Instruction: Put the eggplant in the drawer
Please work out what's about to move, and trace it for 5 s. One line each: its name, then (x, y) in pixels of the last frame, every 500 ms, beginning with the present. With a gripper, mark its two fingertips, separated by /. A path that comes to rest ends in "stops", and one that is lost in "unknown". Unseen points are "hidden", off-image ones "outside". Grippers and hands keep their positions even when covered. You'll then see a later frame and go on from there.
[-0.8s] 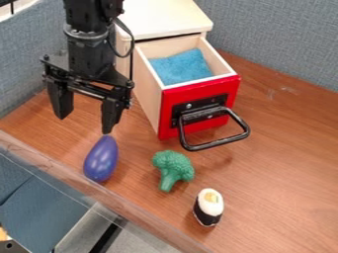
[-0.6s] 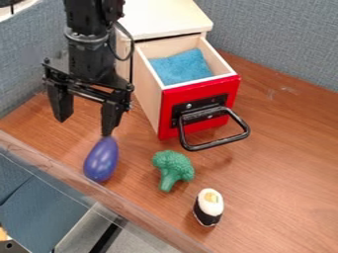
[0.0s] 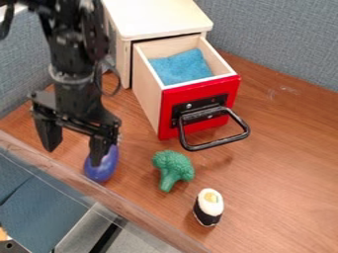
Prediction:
purple toy eggplant: (101, 159) (101, 159) (99, 158) (97, 157) (97, 132) (104, 103) (129, 84) (144, 66) (165, 58) (186, 51) (182, 64)
black robot gripper: (50, 151)/(95, 165) (65, 165)/(108, 179) (72, 160)/(112, 172) (79, 155)/(115, 165) (79, 129)/(118, 141) (84, 101)/(126, 113) (111, 83)/(149, 94) (126, 65)/(163, 73) (148, 58)/(184, 65) (169, 52)/(204, 59) (167, 51)/(204, 57)

